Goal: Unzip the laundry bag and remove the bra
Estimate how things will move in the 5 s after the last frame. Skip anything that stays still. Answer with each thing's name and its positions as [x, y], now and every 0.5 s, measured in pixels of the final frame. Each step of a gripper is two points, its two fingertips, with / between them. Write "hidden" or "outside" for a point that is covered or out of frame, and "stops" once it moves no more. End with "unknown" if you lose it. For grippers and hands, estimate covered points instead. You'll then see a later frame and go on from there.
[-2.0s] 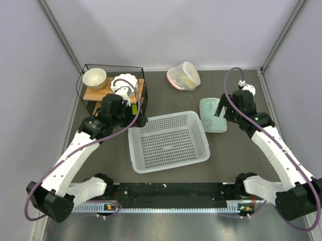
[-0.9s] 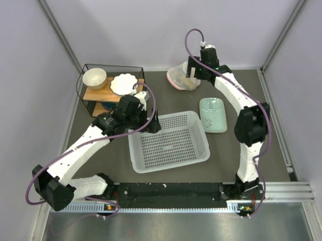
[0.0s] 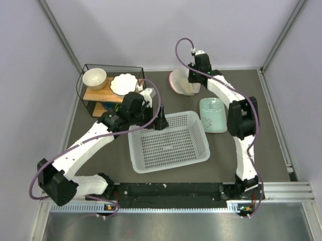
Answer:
white mesh laundry bag with pink zipper: [185, 82] [184, 79] [187, 93] [187, 98] [187, 101] [186, 101] [189, 102] [184, 103] [189, 94] [187, 97] [183, 97]
yellow bra: [187, 86] [188, 83] [191, 96] [192, 101] [191, 104] [191, 103] [193, 104] [186, 103] [189, 98] [187, 100] [183, 99]
robot's left gripper: [153, 123]/[168, 125] [160, 102]/[174, 102] [155, 89]/[167, 91] [158, 88]/[167, 96] [164, 93]/[171, 107] [160, 96]/[166, 115] [173, 100]/[175, 110] [174, 107]/[174, 107] [184, 92]/[184, 92] [184, 90]/[184, 90] [181, 87]/[181, 87]
robot's right gripper: [188, 78]/[188, 78] [200, 69]/[200, 69] [202, 83]/[202, 83] [201, 89]/[201, 89] [200, 88]/[200, 88] [201, 88]/[201, 88] [200, 90]/[200, 90] [198, 88]/[204, 90] [203, 96]/[214, 95] [198, 107]/[203, 107] [198, 101]/[197, 101]

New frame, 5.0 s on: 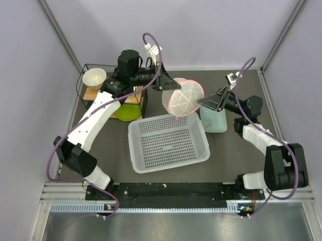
white mesh laundry bag with pink zipper: [183, 97] [187, 97] [190, 95] [193, 92] [192, 93] [179, 102] stops
yellow bra: [183, 99] [187, 100] [191, 100] [194, 99] [193, 99] [179, 106] stops
robot's left gripper: [181, 87]/[181, 87] [171, 84]/[181, 84] [161, 99]/[170, 94] [168, 99]/[173, 90] [175, 91]/[175, 91] stops
robot's right gripper: [198, 100]/[197, 101] [198, 96]/[198, 96] [199, 87]/[199, 87] [200, 84]/[200, 84] [200, 85]/[200, 85] [210, 90]/[219, 92] [179, 113]/[185, 114] [178, 111]/[182, 111] [180, 110]/[183, 110] [181, 108]/[183, 109] [183, 108]/[183, 108]

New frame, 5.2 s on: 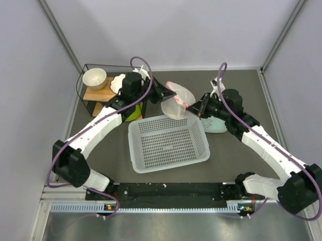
white mesh laundry bag with pink zipper: [178, 101] [181, 100] [182, 99] [179, 102] [178, 101] [179, 101] [184, 107] [188, 119] [190, 127] [189, 126] [189, 123]
yellow bra: [178, 105] [179, 104] [180, 103] [177, 106] [176, 107] [177, 108] [182, 113] [186, 125] [189, 132] [188, 131] [188, 127]
robot's left gripper: [175, 93]/[175, 93] [177, 82]/[177, 82] [184, 81]/[185, 80] [168, 83]/[178, 76] [165, 101]/[175, 93] [178, 103]/[181, 101] [183, 88]/[183, 88] [180, 89]/[190, 83] [181, 101]/[190, 96] [188, 112]/[197, 103] [195, 108]/[195, 107]
robot's right gripper: [187, 108]/[187, 108] [191, 115]/[191, 115] [189, 113]/[189, 113] [187, 114]/[187, 114] [186, 114]/[186, 114] [186, 114]/[186, 114] [204, 114]/[204, 114] [196, 111]/[196, 111] [195, 113]/[195, 113] [195, 113]/[195, 113] [196, 116]/[196, 116]

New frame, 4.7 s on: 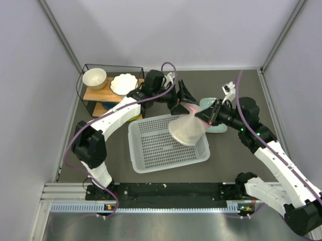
white mesh laundry bag with pink zipper: [189, 126] [189, 118] [188, 105] [189, 98] [193, 102] [193, 102] [193, 102] [192, 100] [188, 98] [183, 97] [181, 98]
yellow bra: [188, 131] [187, 122] [185, 110] [186, 103] [189, 106] [189, 106] [190, 106] [189, 105] [186, 102] [184, 99] [181, 103]
robot's left gripper: [190, 112]/[198, 103] [193, 106]/[193, 106] [187, 91]/[187, 91] [193, 86]/[193, 86] [195, 90]/[195, 90] [195, 90]/[195, 90] [195, 91]/[195, 91] [193, 89]/[193, 89] [191, 86]/[191, 86] [180, 83]/[191, 76] [174, 87]/[185, 80]
robot's right gripper: [195, 114]/[195, 114] [198, 117]/[198, 117] [205, 123]/[205, 123] [205, 124]/[205, 124] [203, 122]/[211, 122] [196, 121]/[201, 120] [199, 118]/[199, 118] [204, 119]/[204, 119] [203, 124]/[203, 124] [198, 121]/[198, 121] [199, 119]/[199, 119]

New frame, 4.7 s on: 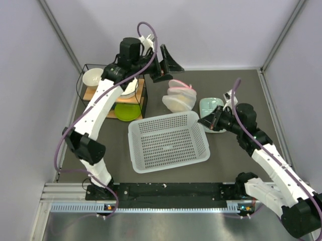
white mesh laundry bag with pink zipper: [180, 97] [182, 98] [184, 100] [185, 100] [188, 98] [197, 90] [195, 84] [196, 85] [197, 87] stops
yellow bra: [179, 102] [182, 103] [184, 104] [184, 104] [187, 102] [195, 95] [193, 90] [194, 91] [195, 92] stops
robot's left gripper: [173, 78]/[184, 71] [177, 83]/[189, 77] [174, 87]/[186, 82] [176, 95]/[188, 86] [185, 92]/[185, 92] [196, 86]/[196, 86] [198, 75]/[198, 75] [198, 77]/[198, 77] stops
robot's right gripper: [198, 120]/[198, 120] [200, 113]/[206, 115] [205, 110]/[215, 114] [206, 115]/[215, 119] [206, 116]/[216, 119] [211, 109]/[219, 113] [203, 105]/[209, 107] [199, 102]/[204, 102] [199, 98]/[204, 99] [201, 97]/[202, 97] [204, 98]/[204, 98]

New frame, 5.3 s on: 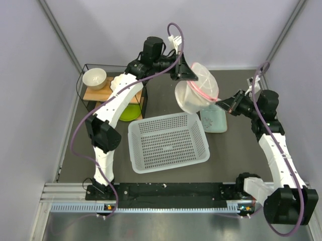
white mesh laundry bag with pink zipper: [197, 88] [195, 94] [196, 101] [203, 111] [202, 109] [202, 105] [208, 108] [217, 114] [224, 141] [230, 137] [231, 137]
yellow bra: [194, 94] [192, 99] [194, 106] [200, 116] [200, 115] [201, 111] [207, 114] [219, 117] [229, 143] stops
robot's left gripper: [197, 78]/[197, 78] [197, 83]/[197, 83] [199, 92]/[199, 92] [207, 102]/[207, 102] [208, 99]/[208, 99] [208, 98]/[208, 98] [213, 101]/[213, 101] [226, 108]/[226, 108] [226, 117]/[234, 112] [222, 130]/[234, 132] [224, 139]/[232, 144]
robot's right gripper: [216, 103]/[216, 103] [217, 113]/[217, 113] [219, 112]/[224, 114] [212, 102]/[225, 103] [202, 109]/[216, 108] [205, 104]/[220, 104] [216, 105]/[217, 105] [229, 112]/[229, 112] [237, 131]/[237, 131] [253, 130]/[253, 130] [254, 132]/[254, 132]

